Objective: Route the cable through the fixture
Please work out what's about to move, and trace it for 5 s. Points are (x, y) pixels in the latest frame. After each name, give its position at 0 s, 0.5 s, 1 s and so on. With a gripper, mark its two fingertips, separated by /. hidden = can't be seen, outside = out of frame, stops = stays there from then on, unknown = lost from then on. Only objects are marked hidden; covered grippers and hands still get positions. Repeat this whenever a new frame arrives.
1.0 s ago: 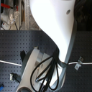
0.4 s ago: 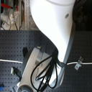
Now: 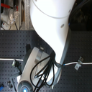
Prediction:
white cable: (45, 67) (46, 66) (46, 64) (46, 64) (46, 63) (46, 63) (46, 63) (46, 63) (46, 62) (46, 62) (45, 62)
robot gripper: (39, 68)/(41, 68) (39, 67)/(41, 66) (37, 63)/(39, 63) (35, 60)/(37, 61) (35, 59)/(37, 60) (38, 59)/(39, 60) (40, 58)/(41, 60) (39, 57)/(40, 59) (39, 56)/(40, 58) (39, 55)/(40, 56) (38, 50)/(39, 52)

